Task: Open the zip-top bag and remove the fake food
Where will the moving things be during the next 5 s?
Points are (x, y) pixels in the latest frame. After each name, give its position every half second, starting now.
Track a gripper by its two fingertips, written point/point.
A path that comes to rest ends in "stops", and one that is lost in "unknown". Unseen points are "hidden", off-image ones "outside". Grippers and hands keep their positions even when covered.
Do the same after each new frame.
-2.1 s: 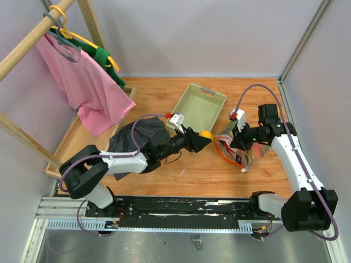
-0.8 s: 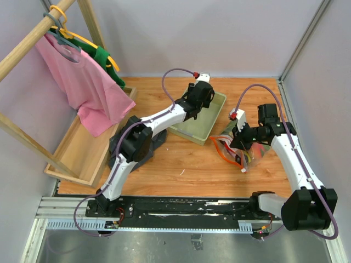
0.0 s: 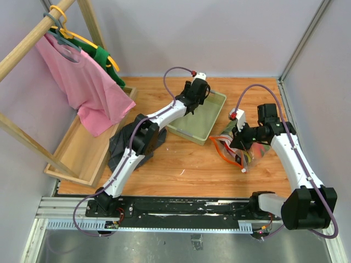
robot's left gripper: (188, 95)/(199, 97) (186, 95)/(200, 98) (186, 95)/(200, 98) (186, 88)/(203, 90) (183, 101)/(198, 103) (188, 127)/(196, 130) (204, 144)/(211, 151) (217, 147)/(223, 153) (220, 146)/(228, 152) (224, 144)/(234, 152) (223, 145)/(234, 152)

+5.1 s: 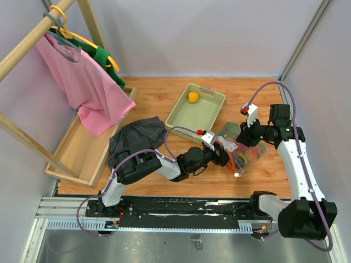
red fake pear: hidden hidden (231, 157) (231, 157) (228, 158) (225, 160) (221, 164) (212, 168) (202, 154) (198, 126) (202, 108)
robot's left gripper: (223, 145)/(234, 152) (225, 145)/(235, 151) (226, 144)/(238, 150) (228, 145)/(237, 150) (225, 148)/(234, 152) (222, 153)/(231, 157) (218, 158)/(226, 162) (208, 162)/(216, 166) (199, 148)/(206, 151) (192, 120)/(200, 122) (197, 103)/(207, 104)
robot's right gripper: (236, 140)/(238, 138) (238, 142)/(238, 142) (236, 146)/(237, 146) (236, 147)/(236, 147) (234, 146)/(236, 144) (227, 151)/(232, 140) (224, 154)/(228, 144) (222, 154)/(228, 143) (224, 152)/(231, 141) (222, 154)/(228, 141) (224, 151)/(231, 138)

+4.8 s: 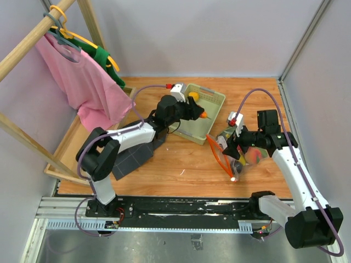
red fake pear: (200, 112) (207, 100) hidden hidden hidden hidden (202, 102) stops
robot's left gripper: (194, 108)/(204, 109) (200, 96)/(210, 97) (200, 90)/(210, 92) (198, 92)/(207, 93) (197, 92)/(207, 93) (197, 94)/(207, 95) (195, 94)/(208, 95) (199, 85)/(211, 86) (196, 87)/(208, 88) (183, 100)/(194, 102) (173, 126)/(181, 129)
robot's right gripper: (223, 152)/(229, 139) (225, 149)/(234, 136) (226, 148)/(234, 136) (226, 148)/(235, 136) (226, 148)/(235, 135) (226, 148)/(235, 135) (226, 148)/(235, 135) (226, 148)/(235, 135) (224, 150)/(231, 136) (224, 151)/(230, 136) (218, 159)/(222, 142)

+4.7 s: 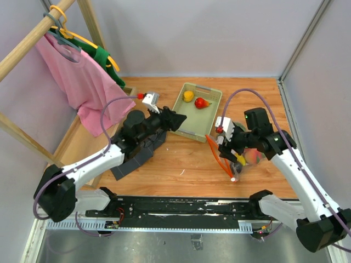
dark fake plum: (237, 167) (237, 167) (237, 167) (236, 167) (235, 168) (235, 169) (235, 171) (235, 171) (234, 174) (233, 175) (233, 176)
clear zip-top bag with orange seal: (239, 151) (239, 151) (239, 151) (237, 151) (235, 152) (232, 154) (230, 156) (230, 157) (230, 158) (229, 159) (228, 160)
robot's left gripper: (176, 113)/(186, 116) (173, 141)/(180, 144) (174, 149)/(179, 152) (174, 150)/(178, 153) (177, 153)/(180, 157) (190, 159)/(192, 162) (207, 161)/(209, 164) (219, 166)/(222, 168) (223, 169)/(227, 171) (222, 170)/(227, 172) (222, 172)/(228, 175)
robot's right gripper: (220, 155)/(225, 139) (218, 157)/(223, 140) (217, 155)/(225, 141) (223, 150)/(224, 149) (220, 153)/(220, 152) (219, 153)/(219, 152) (217, 154)/(218, 154) (217, 155)/(217, 154) (217, 157)/(218, 156) (223, 164)/(227, 151) (240, 173)/(241, 168)

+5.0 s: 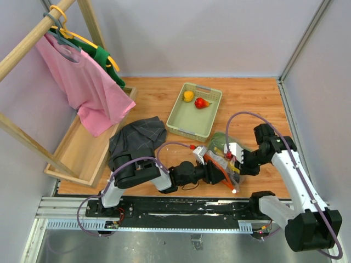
dark fake plum: (233, 176) (232, 177) (227, 176) (225, 175) (224, 174) (223, 173) (218, 174) (213, 176) (207, 167) (201, 142) (205, 113)
robot's left gripper: (222, 172)/(228, 175) (223, 174)/(229, 177) (220, 175)/(229, 179) (221, 172)/(231, 177) (222, 172)/(231, 175) (223, 171)/(232, 174) (219, 172)/(228, 175) (211, 178)/(219, 180) (207, 171)/(213, 174) (199, 141)/(206, 144) (202, 113)/(211, 114)
robot's right gripper: (240, 174)/(241, 170) (238, 180)/(238, 176) (235, 178)/(235, 172) (233, 174)/(233, 171) (233, 168)/(234, 165) (231, 168)/(232, 166) (233, 166)/(234, 164) (235, 164)/(237, 161) (234, 159)/(236, 154) (225, 154)/(228, 146) (228, 151)/(234, 142)

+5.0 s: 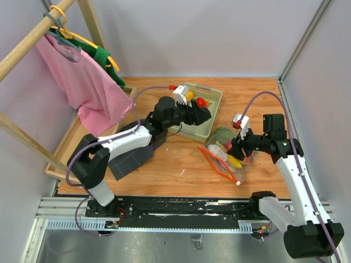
dark fake plum: (205, 114) (211, 101) hidden (213, 99) (212, 101) stops
robot's left gripper: (201, 114)/(210, 116) (207, 102)/(216, 102) (207, 95)/(217, 96) (208, 98)/(218, 98) (209, 97)/(218, 97) (207, 96)/(219, 96) (208, 94)/(219, 93) (208, 85)/(220, 84) (209, 85)/(221, 87) (186, 105)/(197, 110) (164, 128)/(174, 135)
robot's right gripper: (227, 152)/(233, 142) (236, 144)/(245, 136) (237, 144)/(247, 135) (238, 143)/(248, 135) (238, 143)/(248, 135) (237, 143)/(248, 135) (237, 143)/(248, 135) (235, 144)/(246, 135) (233, 145)/(243, 135) stops

